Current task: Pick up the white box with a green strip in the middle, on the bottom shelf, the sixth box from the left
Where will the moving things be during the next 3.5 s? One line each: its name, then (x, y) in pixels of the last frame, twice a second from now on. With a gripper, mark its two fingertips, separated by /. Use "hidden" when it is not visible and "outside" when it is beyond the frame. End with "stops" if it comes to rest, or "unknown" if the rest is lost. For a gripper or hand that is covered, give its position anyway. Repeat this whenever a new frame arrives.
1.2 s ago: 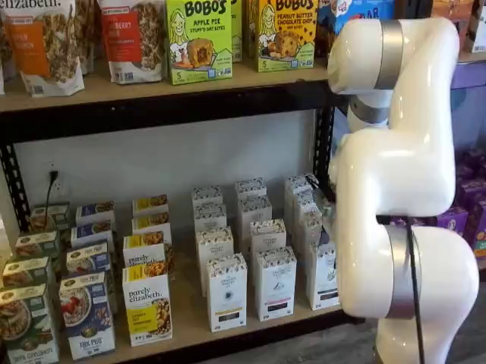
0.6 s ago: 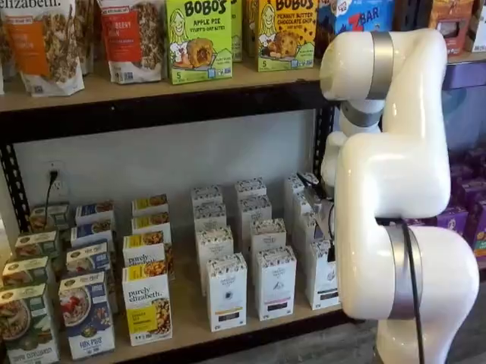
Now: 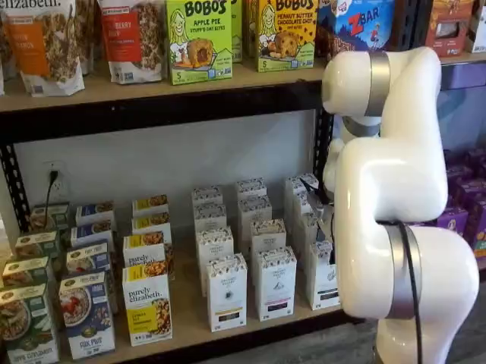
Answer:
robot gripper: (333, 264)/(320, 242) (333, 269)/(320, 248) (332, 272)/(322, 253) (331, 271)/(324, 258) (331, 270)/(325, 259) (331, 269)/(325, 258) (333, 276)/(327, 264) (333, 270)/(327, 257)

